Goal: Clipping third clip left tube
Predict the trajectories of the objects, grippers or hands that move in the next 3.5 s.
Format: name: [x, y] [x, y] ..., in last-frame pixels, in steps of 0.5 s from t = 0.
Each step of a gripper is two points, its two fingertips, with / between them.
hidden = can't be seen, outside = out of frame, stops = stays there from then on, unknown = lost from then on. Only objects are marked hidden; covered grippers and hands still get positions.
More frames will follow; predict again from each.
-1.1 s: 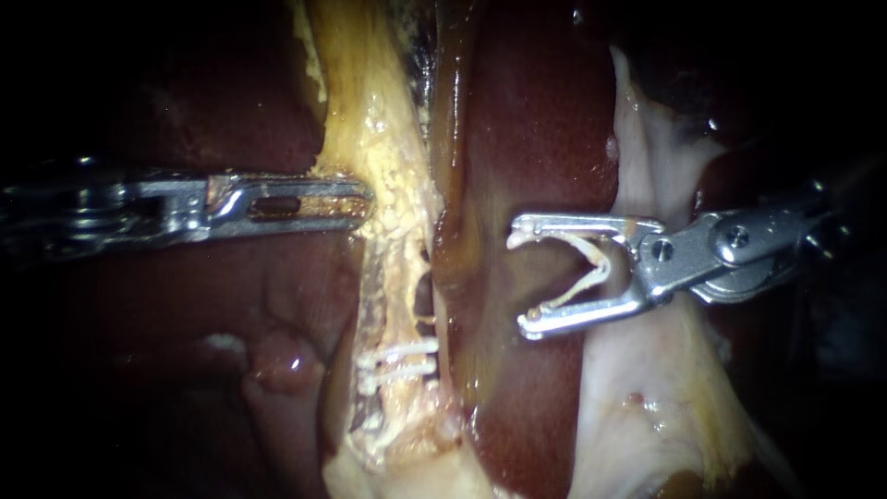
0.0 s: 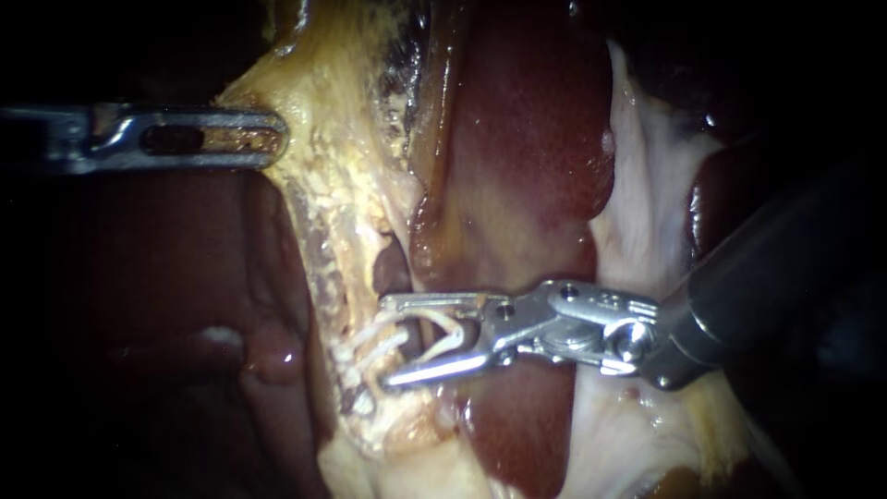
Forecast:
white surgical clip: [423, 334] [412, 320] [398, 323] [382, 328] [341, 333] [312, 325] [311, 299] [310, 273]
right gripper: [381, 301]/[383, 383] [373, 289]/[373, 363] [369, 292]/[360, 367] [343, 303]/[345, 370] [289, 314]/[303, 366] [259, 312]/[272, 350] [261, 290]/[270, 315] [263, 269]/[268, 281]

